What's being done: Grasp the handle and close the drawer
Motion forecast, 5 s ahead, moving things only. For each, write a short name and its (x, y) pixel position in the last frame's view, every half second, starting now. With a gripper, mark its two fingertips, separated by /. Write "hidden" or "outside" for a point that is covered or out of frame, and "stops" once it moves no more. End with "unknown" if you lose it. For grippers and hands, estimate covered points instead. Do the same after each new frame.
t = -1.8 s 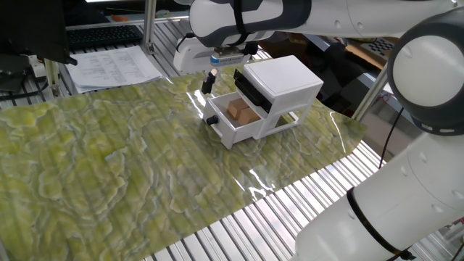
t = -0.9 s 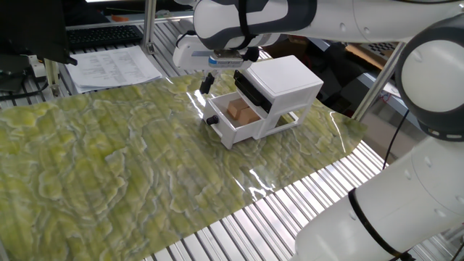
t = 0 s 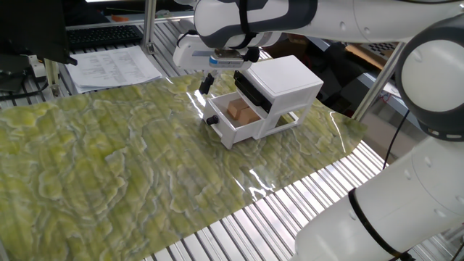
robot gripper: (201, 94)/(204, 94) (201, 94)/(204, 94) (200, 96)/(204, 97) (202, 99)/(206, 100) (205, 101)/(208, 101) (207, 102)/(210, 102) stops

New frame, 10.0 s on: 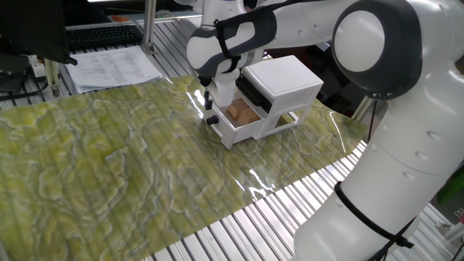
robot gripper: (207, 107)/(209, 109) (207, 107)/(210, 109) (208, 107)/(210, 109) (206, 107)/(209, 109) (206, 107)/(208, 109) (204, 103)/(209, 113) (201, 100)/(211, 117) (199, 98)/(212, 120) (199, 98)/(212, 120) (197, 99)/(213, 120) (196, 102)/(212, 122)

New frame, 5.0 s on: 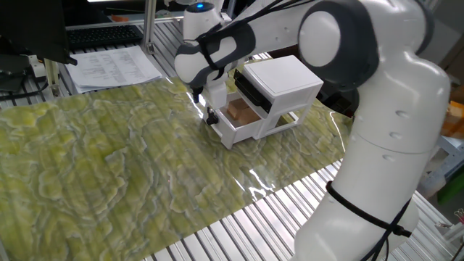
robot gripper: (196, 102)/(212, 122) (199, 106)/(215, 123) (202, 113)/(218, 129) (202, 114)/(218, 130) (202, 115)/(218, 131) (202, 115)/(218, 131) (202, 115)/(218, 131) (202, 115)/(218, 130) (205, 117)/(215, 128) (207, 119)/(213, 126) (207, 120)/(212, 125)

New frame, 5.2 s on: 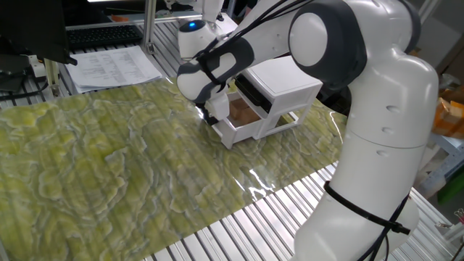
white drawer with black knob: (237, 118) (239, 116) (241, 116) (243, 115) (244, 115) (245, 115) (245, 115) (246, 115) (247, 114) (250, 114) (252, 114)
robot gripper: (207, 120)/(212, 125) (208, 117)/(213, 122) (210, 117)/(215, 122) (213, 117)/(217, 122) (215, 117)/(219, 122) (215, 117)/(220, 122) (215, 117)/(220, 122) (216, 116)/(220, 122) (217, 116)/(221, 122) (220, 115)/(224, 121) (221, 115)/(226, 121)

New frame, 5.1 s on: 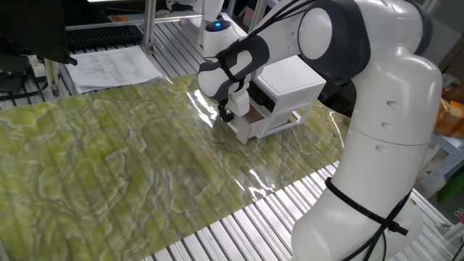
white drawer with black knob: (252, 114) (254, 113) (256, 113) (258, 113) (259, 112) (261, 112) stops
robot gripper: (222, 115)/(226, 121) (224, 115)/(228, 120) (226, 114)/(230, 120) (228, 114)/(232, 120) (229, 114)/(233, 120) (231, 114)/(235, 119) stops

